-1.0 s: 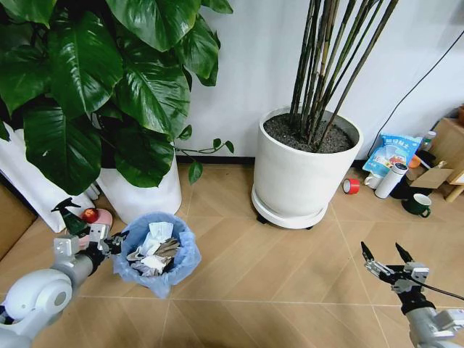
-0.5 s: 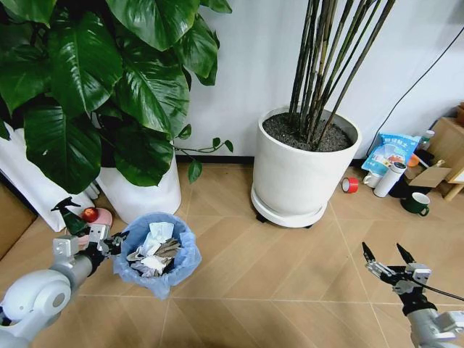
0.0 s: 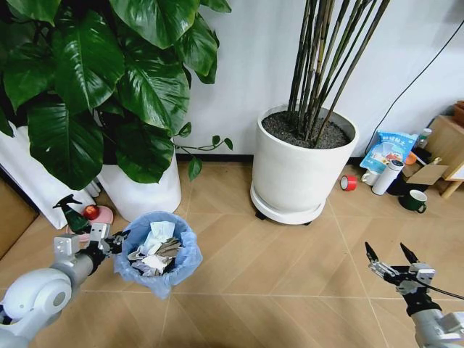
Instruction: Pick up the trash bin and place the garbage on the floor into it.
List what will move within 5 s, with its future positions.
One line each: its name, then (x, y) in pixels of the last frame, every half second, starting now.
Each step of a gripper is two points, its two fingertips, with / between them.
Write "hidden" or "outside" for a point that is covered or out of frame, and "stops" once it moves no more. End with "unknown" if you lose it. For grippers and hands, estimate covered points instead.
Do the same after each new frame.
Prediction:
trash bin with blue liner: (158, 253) (156, 251) (155, 250) (156, 248) (155, 247) (156, 247) (158, 247) (158, 243) stops
robot's left gripper: (128, 232)/(128, 232) (126, 230)/(126, 230) (124, 228)/(124, 228) (124, 227)/(124, 227) (123, 226)/(123, 226) (123, 225)/(123, 225) (127, 229)/(128, 229) (124, 223)/(125, 223) stops
robot's right gripper: (398, 244)/(369, 245) (399, 244)/(369, 245) (399, 245)/(369, 245) (399, 245)/(369, 245) (399, 244)/(369, 245) (399, 244)/(369, 245) (390, 244)/(360, 247) (392, 244)/(362, 248) (393, 241)/(362, 245) stops

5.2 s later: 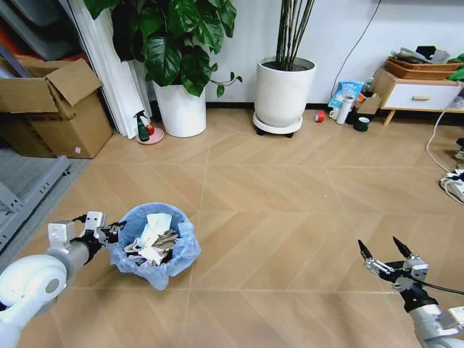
trash bin with blue liner: (154, 244) (154, 244) (154, 244) (152, 242) (148, 240) (144, 239) (141, 242) stops
robot's left gripper: (124, 223)/(124, 223) (124, 224)/(124, 224) (123, 224)/(123, 224) (123, 224)/(123, 224) (121, 226)/(121, 226) (114, 222)/(114, 222) (110, 229)/(112, 228) (90, 213)/(107, 209) (115, 203)/(142, 201) (133, 211)/(159, 209) (133, 211)/(159, 209)
robot's right gripper: (391, 239)/(362, 242) (391, 240)/(362, 243) (392, 240)/(362, 243) (394, 239)/(364, 243) (393, 238)/(364, 242) (395, 238)/(366, 243) (395, 237)/(366, 242) (396, 229)/(365, 233) (365, 220)/(337, 223) (334, 219)/(310, 219) (334, 219)/(310, 220)

